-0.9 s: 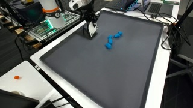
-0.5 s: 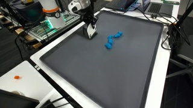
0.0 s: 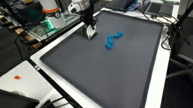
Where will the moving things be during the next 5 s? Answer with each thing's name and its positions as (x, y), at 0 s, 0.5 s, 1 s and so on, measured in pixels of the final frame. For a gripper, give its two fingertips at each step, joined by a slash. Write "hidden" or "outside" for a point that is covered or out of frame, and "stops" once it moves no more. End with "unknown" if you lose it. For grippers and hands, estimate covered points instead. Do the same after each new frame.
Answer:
gripper: (93, 29)/(93, 29) (93, 30)/(94, 30) (93, 30)/(94, 30) (93, 30)/(94, 30) (93, 30)/(94, 30) (93, 30)/(94, 30) (91, 30)/(96, 30) (89, 27)/(99, 28) (87, 24)/(98, 24) (86, 16)/(98, 15) (86, 9)/(100, 6)

